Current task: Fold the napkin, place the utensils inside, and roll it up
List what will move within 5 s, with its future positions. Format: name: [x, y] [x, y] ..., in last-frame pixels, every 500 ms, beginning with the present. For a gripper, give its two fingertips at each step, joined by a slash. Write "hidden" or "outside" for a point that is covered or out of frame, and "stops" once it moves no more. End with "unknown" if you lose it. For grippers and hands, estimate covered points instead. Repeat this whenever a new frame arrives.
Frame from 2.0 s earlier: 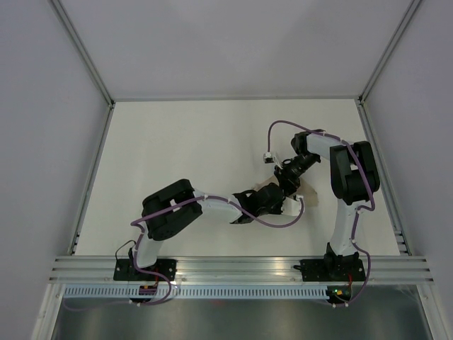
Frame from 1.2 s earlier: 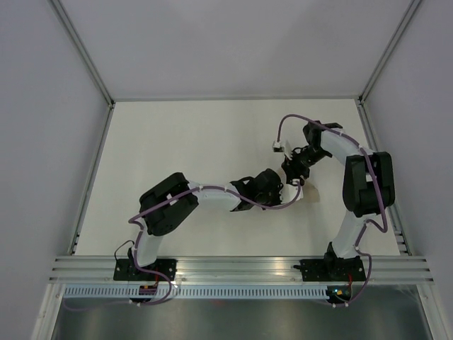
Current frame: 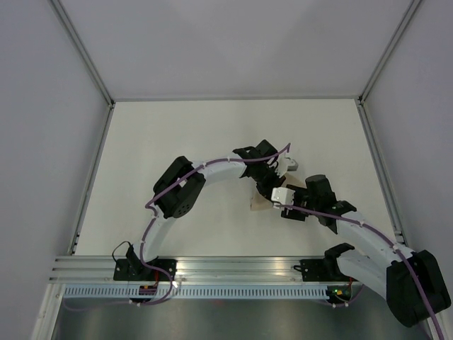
robot's left gripper: [276, 204]/[276, 204] [275, 208]/[275, 208] [274, 207]/[276, 209] [267, 203]/[270, 206] [254, 192]/[262, 198] [237, 172]/[248, 181] [262, 186]/[269, 201] [270, 192]/[273, 208] [274, 195]/[275, 203] stops
robot's right gripper: [287, 210]/[290, 194] [284, 208]/[286, 194] [284, 207]/[285, 201] [282, 207]/[282, 201] [281, 206]/[281, 201] [281, 203]/[281, 198] [281, 201]/[281, 198] [281, 201]/[281, 198] [281, 201]/[281, 198] [282, 202]/[282, 196] [301, 173]/[304, 165]

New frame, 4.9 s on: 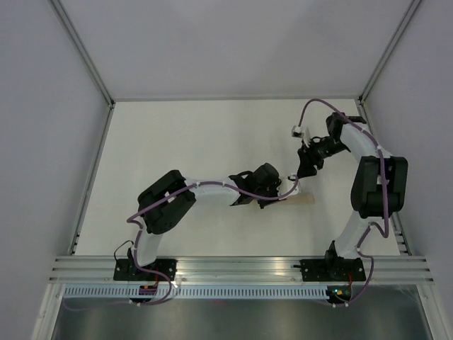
beige napkin: [279, 195] [279, 195] [277, 200] [276, 206] [276, 206] [276, 206] [276, 206] [277, 205] stops
robot's left gripper: [274, 198]/[275, 202] [274, 198]/[275, 201] [274, 207]/[275, 209] [272, 212]/[273, 213] [271, 211]/[274, 213] [260, 203]/[264, 206] [244, 181]/[249, 186] [245, 188]/[251, 195] [267, 196]/[271, 208] [269, 198]/[271, 210] [271, 199]/[272, 208]
robot's right gripper: [296, 177]/[299, 169] [307, 193]/[312, 181] [287, 211]/[290, 196] [279, 214]/[280, 200] [279, 212]/[279, 207] [279, 211]/[279, 207] [280, 209]/[279, 206] stops

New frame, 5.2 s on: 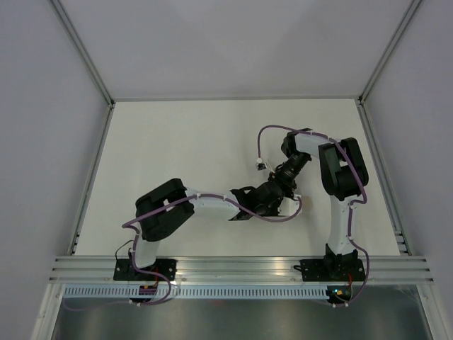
beige napkin: [277, 202] [277, 198] [277, 198] [277, 198] [276, 198] [275, 199] [275, 199] [274, 199] [272, 196] [270, 192] [267, 182]
robot's left gripper: [272, 200]/[272, 208] [273, 199]/[273, 207] [272, 197]/[273, 205] [272, 197]/[273, 203] [272, 198]/[273, 203] [272, 199]/[272, 204] [271, 201]/[272, 205] [270, 200]/[271, 204] [266, 196]/[268, 199] [257, 179]/[260, 183] [242, 150]/[247, 153]
robot's right gripper: [278, 207]/[279, 203] [277, 197]/[279, 191] [282, 171]/[286, 166] [301, 169]/[306, 163] [302, 193]/[307, 179] [288, 208]/[290, 191] [280, 211]/[280, 194] [275, 207]/[275, 195] [273, 201]/[274, 194] [271, 197]/[273, 191] [268, 190]/[271, 184]

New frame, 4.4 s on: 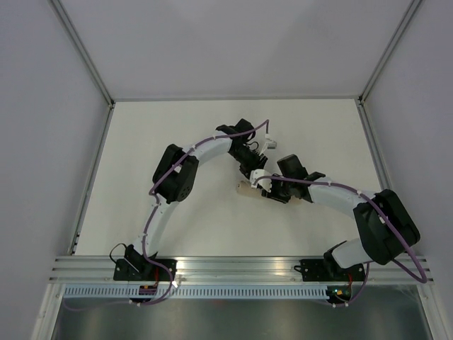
beige napkin: [270, 193] [268, 184] [264, 172] [260, 161] [256, 151] stops
robot's left gripper: [259, 183]/[262, 187] [244, 152]/[248, 156] [239, 141]/[244, 144] [235, 147]/[240, 150] [235, 149]/[240, 152] [236, 151]/[241, 153] [237, 151]/[242, 153] [238, 151]/[243, 153] [238, 152]/[243, 154] [238, 153]/[243, 155] [236, 155]/[242, 157]
robot's right gripper: [272, 198]/[273, 191] [269, 192]/[271, 186] [262, 176]/[267, 171] [253, 161]/[259, 159] [251, 152]/[257, 152] [249, 150]/[258, 150] [248, 150]/[258, 149] [250, 150]/[261, 150] [249, 147]/[260, 147] [247, 143]/[259, 143] [258, 133]/[270, 134]

